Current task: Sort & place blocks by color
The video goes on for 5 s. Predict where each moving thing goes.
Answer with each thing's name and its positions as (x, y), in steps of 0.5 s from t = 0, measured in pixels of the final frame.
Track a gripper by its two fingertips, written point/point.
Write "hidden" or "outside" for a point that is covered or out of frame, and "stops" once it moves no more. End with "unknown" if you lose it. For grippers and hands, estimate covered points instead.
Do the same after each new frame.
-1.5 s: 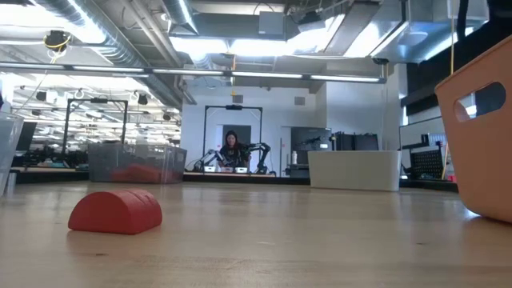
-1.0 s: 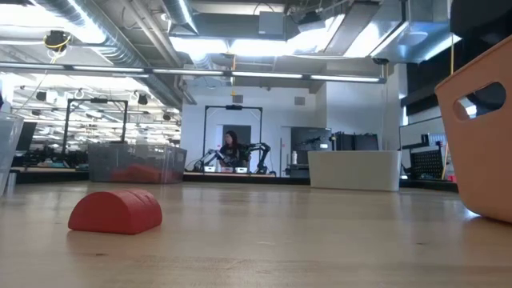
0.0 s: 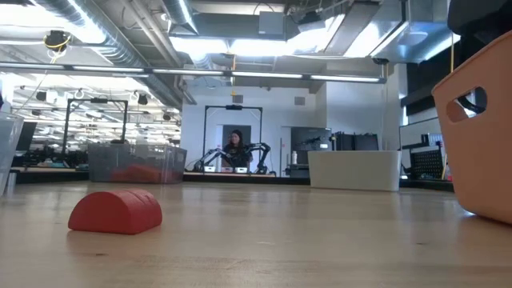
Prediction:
red half-cylinder block: (115, 211) (115, 211) (115, 211) (115, 211) (115, 211) (115, 211) (115, 211) (115, 211) (115, 211) (117, 203) (178, 76)
robot's left gripper: outside outside outside outside (185, 26)/outside (189, 56)/outside (156, 176)/(81, 182) (159, 196)/(86, 207) (149, 219)/(76, 242) (130, 209)/(110, 217) (185, 82)/(184, 79)
robot's right gripper: outside outside outside outside outside/(321, 8) outside/(321, 9) outside/(321, 10) outside/(320, 16) outside/(320, 17) outside/(320, 17) outside/(320, 27)

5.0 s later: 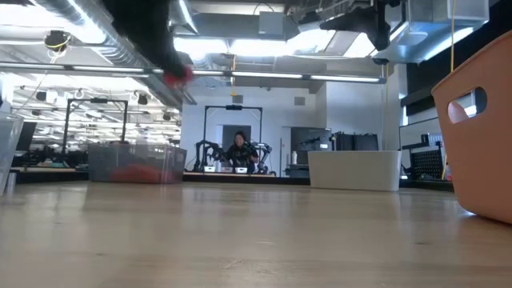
red half-cylinder block: (178, 76) (201, 49) (225, 21) (239, 5) hidden hidden hidden hidden hidden hidden hidden
robot's left gripper: (185, 82)/(184, 79) outside outside outside outside outside outside outside outside outside outside
robot's right gripper: outside/(320, 27) (288, 2)/(298, 41) outside/(286, 36) outside/(256, 16) outside/(255, 5) outside outside outside outside outside outside

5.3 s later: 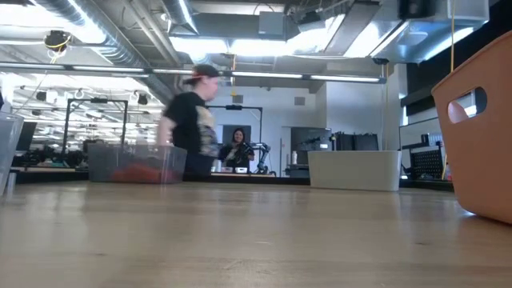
robot's left gripper: outside outside outside outside outside outside outside outside outside outside (132, 10)/(132, 10)

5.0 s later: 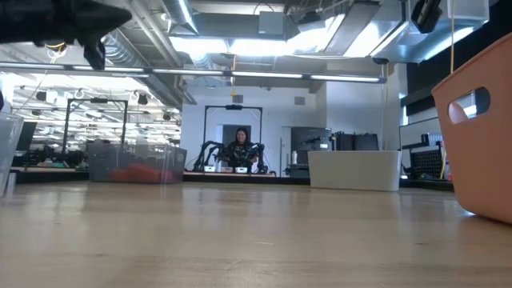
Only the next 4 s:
robot's left gripper: (132, 13)/(132, 13) (129, 64)/(129, 64) (126, 73)/(125, 72) stops
robot's right gripper: outside outside outside outside (429, 7)/(429, 7) (411, 52)/(411, 52) (402, 70)/(401, 71) stops

